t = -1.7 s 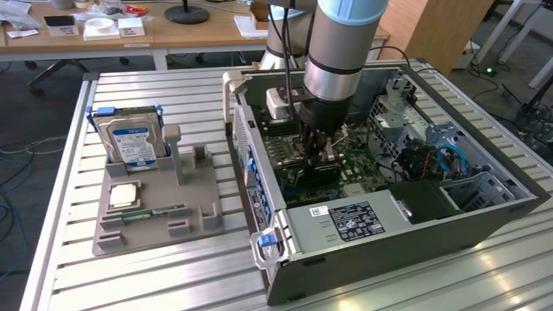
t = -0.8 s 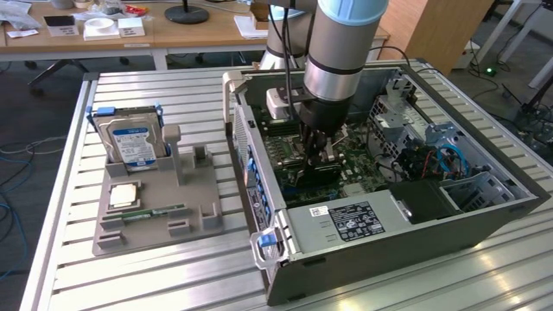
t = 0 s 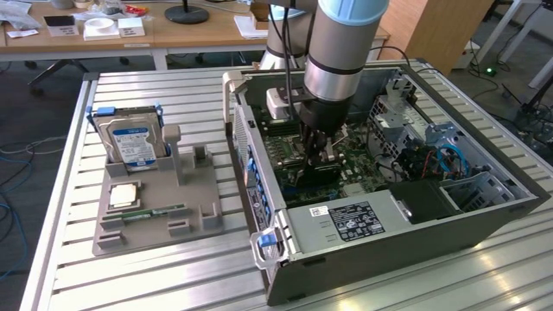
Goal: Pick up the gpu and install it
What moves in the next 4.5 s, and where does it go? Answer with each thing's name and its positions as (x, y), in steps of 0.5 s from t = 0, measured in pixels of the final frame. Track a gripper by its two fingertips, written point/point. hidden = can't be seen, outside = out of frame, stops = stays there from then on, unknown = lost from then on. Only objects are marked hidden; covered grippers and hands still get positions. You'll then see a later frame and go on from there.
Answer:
gripper: (307, 168)/(308, 168) (308, 166)/(308, 166) (308, 165)/(308, 165) (309, 165)/(309, 165) (313, 164)/(313, 164) (314, 158)/(314, 158) (316, 151)/(316, 151) (318, 143)/(318, 144) (320, 138)/(320, 138) (320, 138)/(320, 138)

